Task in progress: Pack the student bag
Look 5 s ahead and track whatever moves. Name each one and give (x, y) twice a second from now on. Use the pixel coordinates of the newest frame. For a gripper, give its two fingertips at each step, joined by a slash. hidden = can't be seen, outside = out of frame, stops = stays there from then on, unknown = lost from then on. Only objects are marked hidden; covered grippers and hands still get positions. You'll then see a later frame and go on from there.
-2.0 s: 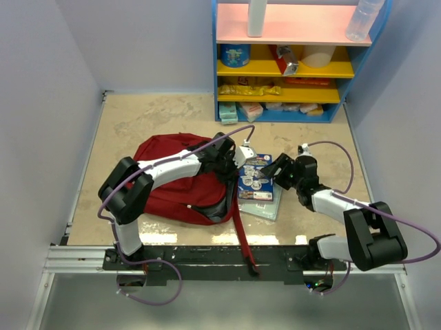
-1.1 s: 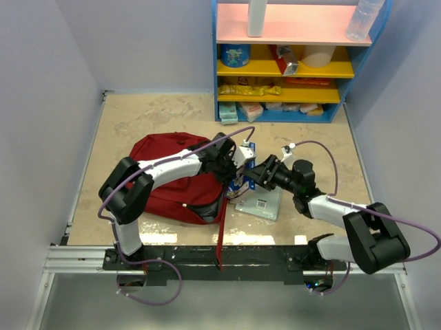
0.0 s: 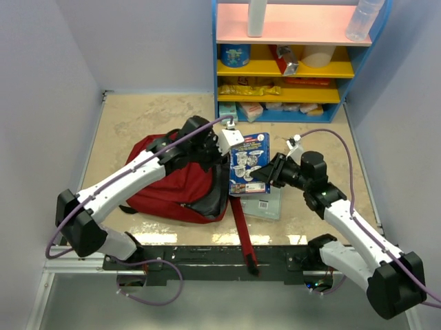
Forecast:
blue illustrated book: (249, 164) (234, 185) (218, 178) (202, 171) hidden hidden hidden hidden hidden hidden hidden
robot's left gripper: (220, 162)/(220, 162) (205, 151)/(205, 151) (207, 154)/(207, 154) (209, 161)/(209, 161) (211, 159)/(211, 159) (211, 155)/(211, 155) (211, 156)/(211, 156) (214, 156)/(214, 156) (216, 129)/(226, 150) (263, 162)/(267, 179) (252, 177)/(255, 183)
robot's right gripper: (251, 173)/(253, 174) (237, 191)/(240, 192) (221, 183)/(223, 185) (200, 169)/(201, 171) (178, 175)/(180, 177) (175, 179)/(187, 182) (186, 182)/(198, 184) (212, 168)/(228, 173) (267, 172)/(286, 182) (276, 181)/(295, 192) (274, 185)/(291, 196)

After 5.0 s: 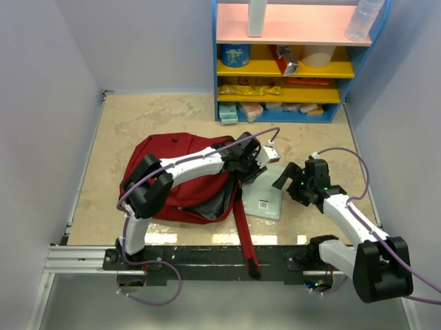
pale grey-green book: (263, 191) (263, 191) (262, 190) (262, 191) (264, 193) (266, 194) (266, 193) (268, 192) (274, 191) (277, 195) (270, 209)
robot's left gripper: (251, 177)/(254, 182) (246, 179)/(250, 185) (252, 178)/(255, 184) (257, 179)/(260, 184) (253, 177)/(256, 182) (245, 176)/(250, 181) (251, 180)/(258, 187) (252, 181)/(255, 183) (255, 177)/(258, 178) (274, 182)/(276, 184) (281, 182)/(282, 185)
robot's right gripper: (274, 185)/(291, 196) (270, 182)/(286, 194) (266, 177)/(279, 188) (261, 170)/(270, 181) (271, 166)/(285, 178) (277, 182)/(293, 196) (274, 175)/(289, 188) (275, 172)/(287, 186) (275, 171)/(286, 185) (269, 169)/(278, 183) (258, 176)/(267, 190)

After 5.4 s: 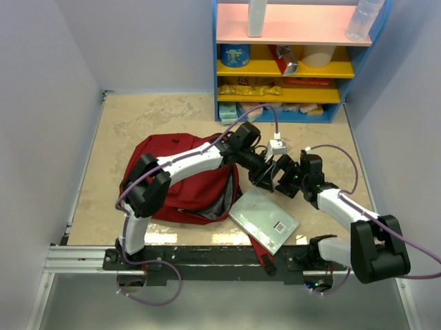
pale grey-green book: (264, 220) (264, 220) (264, 220) (264, 220) (265, 220) (264, 218) (263, 214) (269, 203) stops
robot's left gripper: (273, 187)/(274, 191) (229, 197)/(225, 217) (239, 202)/(229, 224) (250, 210)/(240, 233) (249, 208)/(240, 228) (248, 204)/(242, 219) (246, 199)/(239, 215) (261, 183)/(256, 199) (262, 184)/(257, 199) (259, 178)/(255, 199) (255, 193)/(253, 199)
robot's right gripper: (261, 174)/(275, 187) (264, 182)/(279, 194) (262, 188)/(277, 200) (261, 188)/(275, 200) (260, 191)/(274, 202) (261, 191)/(275, 201) (256, 192)/(271, 201) (252, 191)/(266, 200) stops

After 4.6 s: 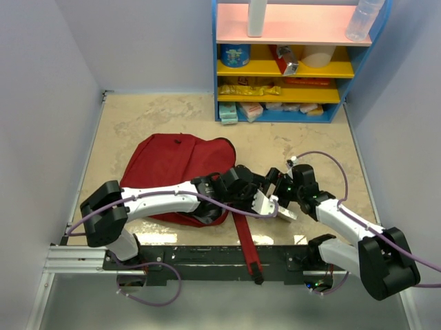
pale grey-green book: (269, 202) (272, 201) (266, 192) (227, 155) (214, 132) (231, 122) (243, 125) (262, 138) (270, 150) (263, 149) (256, 149)
robot's left gripper: (258, 179)/(254, 200) (255, 195)/(254, 198) (246, 182)/(245, 187) (210, 153)/(212, 158) (204, 133)/(206, 136) (212, 123)/(212, 125) (217, 124)/(219, 129) (217, 145)/(226, 169) (213, 142)/(223, 165) (209, 147)/(220, 170) (207, 145)/(219, 168)
robot's right gripper: (250, 192)/(264, 201) (251, 192)/(266, 200) (265, 153)/(281, 162) (271, 125)/(288, 130) (251, 131)/(260, 131) (241, 129)/(244, 127) (241, 124)/(242, 123) (269, 136)/(277, 140) (271, 147)/(280, 152) (261, 138)/(268, 141) (257, 152)/(263, 154)

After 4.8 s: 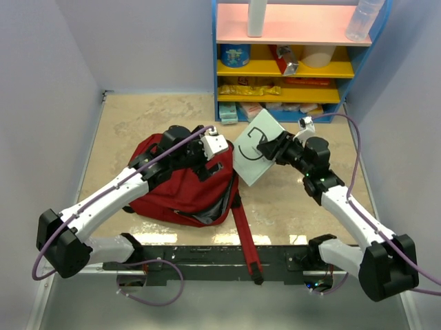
pale grey-green book: (258, 147) (252, 152) (247, 158) (242, 158) (238, 152) (240, 160) (238, 159) (233, 151) (227, 153) (228, 158) (228, 165)
robot's left gripper: (207, 145)/(219, 169) (212, 150)/(223, 173) (222, 165)/(230, 191) (202, 178)/(211, 203) (200, 183)/(200, 184) (193, 156)/(206, 174) (210, 171)/(220, 198) (205, 175)/(212, 200) (188, 162)/(199, 184) (189, 168)/(189, 168) (197, 153)/(197, 153)
robot's right gripper: (258, 145)/(265, 147) (251, 165)/(255, 168) (247, 155)/(249, 158) (240, 149)/(243, 152) (241, 147)/(244, 150) (242, 158)/(246, 162) (238, 151)/(241, 155) (232, 148)/(235, 153) (230, 147)/(233, 151) (230, 149)/(233, 153) (235, 168)/(239, 172)

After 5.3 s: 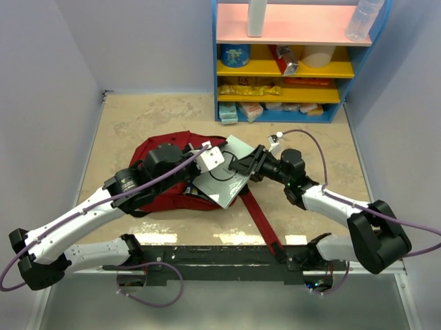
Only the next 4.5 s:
pale grey-green book: (226, 171) (222, 167) (206, 172) (195, 168) stops
robot's left gripper: (202, 157)/(202, 157) (203, 160)/(203, 160) (204, 162)/(204, 162) (206, 164)/(206, 164) stops
robot's right gripper: (230, 164)/(233, 168) (223, 160)/(227, 165) (197, 164)/(202, 168) (182, 156)/(191, 161) (194, 162)/(209, 165) (196, 159)/(211, 161) (210, 166)/(212, 166) (216, 167)/(216, 167) (205, 160)/(205, 160) (196, 168)/(196, 168)

